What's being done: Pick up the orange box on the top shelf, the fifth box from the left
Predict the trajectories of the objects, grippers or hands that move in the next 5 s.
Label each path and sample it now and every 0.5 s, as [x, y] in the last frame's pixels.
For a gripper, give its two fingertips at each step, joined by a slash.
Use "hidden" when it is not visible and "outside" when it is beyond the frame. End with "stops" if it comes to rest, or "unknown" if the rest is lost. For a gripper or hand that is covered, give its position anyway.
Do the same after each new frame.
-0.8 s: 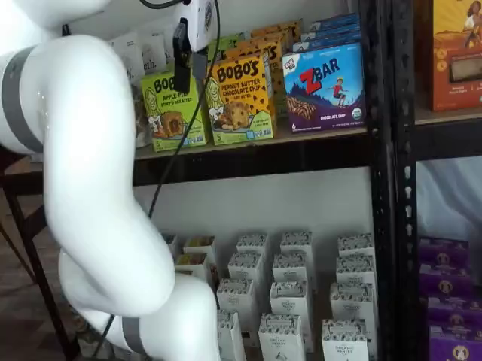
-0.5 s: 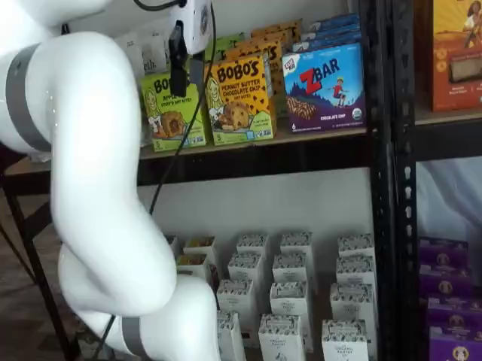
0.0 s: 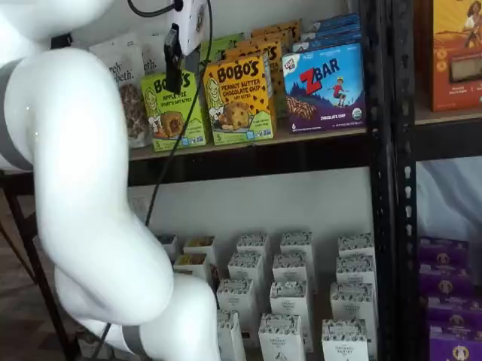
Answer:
gripper: [174, 89]/[191, 71] [186, 76]/[202, 49] [203, 70]/[216, 41] [218, 68]/[230, 42] [227, 73]/[237, 50] [231, 81]/[241, 59] [232, 88]/[242, 67] [232, 92]/[241, 71] [233, 91]/[240, 75] stops

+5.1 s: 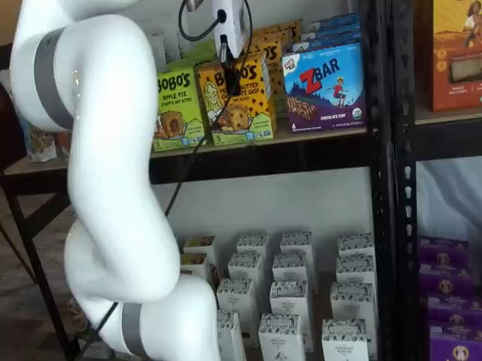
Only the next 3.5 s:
orange Bobo's peanut butter chocolate chip box: [237, 99] [237, 99] [236, 99] [234, 99] [224, 98] [214, 96] [207, 106] [201, 118]
gripper: [235, 90]/[240, 77] [235, 89]/[239, 79] [235, 88]/[238, 81] [233, 87]/[236, 81] [222, 80]/[225, 75] [212, 79]/[216, 74] [204, 88]/[209, 82] [200, 104]/[204, 96]

